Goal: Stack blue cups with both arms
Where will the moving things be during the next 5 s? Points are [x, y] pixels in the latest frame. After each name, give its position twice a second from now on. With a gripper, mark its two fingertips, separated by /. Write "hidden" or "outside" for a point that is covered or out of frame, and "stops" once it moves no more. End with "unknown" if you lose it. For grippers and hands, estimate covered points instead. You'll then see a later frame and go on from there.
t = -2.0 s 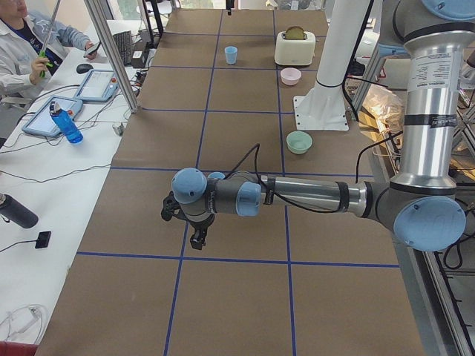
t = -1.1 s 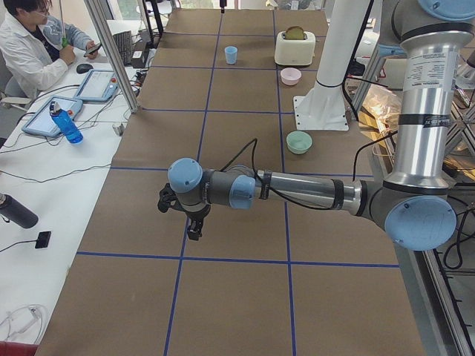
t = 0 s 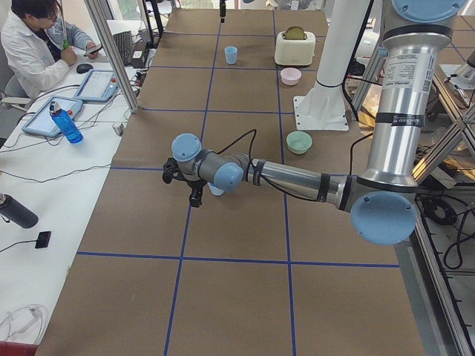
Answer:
light blue cup: [217, 184] [217, 184] [217, 184] [217, 184] [217, 184] [217, 182] [216, 179] [211, 146] [214, 124] [222, 109] [228, 99]
left gripper: [194, 207]/[197, 204] [199, 202]/[202, 199] [204, 198]/[206, 195] [207, 197]/[209, 194] [209, 195]/[212, 192] [209, 194]/[212, 191] [208, 190]/[211, 188] [206, 154]/[208, 151] [211, 130]/[213, 127] [222, 113]/[223, 109] [229, 102]/[229, 98]
right gripper: [223, 23]/[223, 22] [226, 27]/[226, 25] [229, 30]/[229, 29] [230, 32]/[230, 30] [231, 33]/[231, 31] [231, 33]/[231, 31] [231, 33]/[231, 31] [231, 34]/[231, 33] [232, 38]/[232, 36] [232, 42]/[232, 41] [232, 46]/[232, 45]

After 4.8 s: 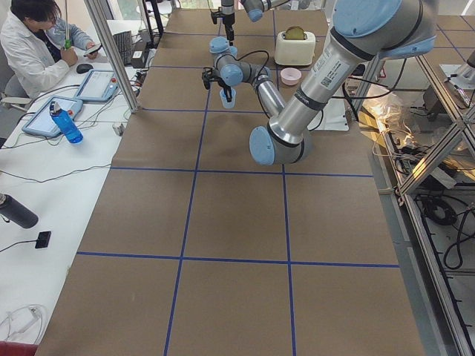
light blue cup: [231, 55] [231, 55] [231, 55] [231, 55] [228, 54] [225, 53] [222, 51] [222, 59] [224, 70] [226, 82] [227, 86]
left gripper: [229, 102]/[229, 98] [228, 103]/[229, 99] [228, 104]/[229, 101] [228, 106]/[229, 102] [222, 108]/[223, 105] [214, 111]/[217, 108] [207, 114]/[210, 111] [197, 129]/[201, 128] [191, 145]/[196, 146] [189, 160]/[196, 161] [189, 161]/[196, 163]
right gripper: [232, 45]/[232, 44] [232, 47]/[232, 46] [233, 50]/[233, 48] [233, 52]/[233, 50] [230, 50]/[230, 49] [226, 49]/[226, 47] [222, 47]/[222, 46] [222, 54]/[222, 52] [224, 65]/[224, 63] [226, 76]/[226, 75] [227, 80]/[227, 79]

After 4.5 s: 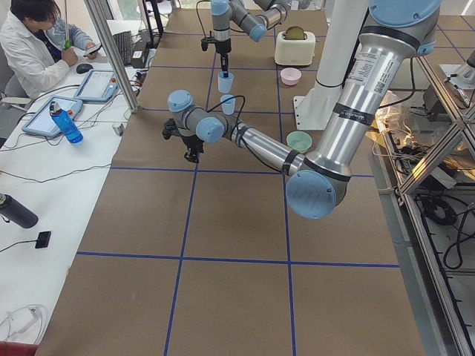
light blue cup: [226, 82] [227, 86] [228, 90] [229, 93] [230, 93] [230, 94] [229, 100] stops
left gripper: [189, 161]/[196, 162] [189, 161]/[196, 163] [189, 162]/[196, 163] [189, 162]/[197, 164] [189, 162]/[197, 164] [189, 162]/[197, 164] [189, 162]/[197, 164] [185, 163]/[193, 165] [178, 165]/[186, 167] [173, 173]/[182, 175] [176, 201]/[184, 202]
right gripper: [226, 77]/[226, 76] [227, 81]/[227, 79] [228, 84]/[228, 82] [229, 87]/[229, 85] [230, 88]/[230, 86] [230, 88]/[230, 87] [228, 88]/[228, 85] [222, 77]/[222, 74] [213, 55]/[213, 52] [207, 35]/[208, 33] [216, 25]/[217, 23]

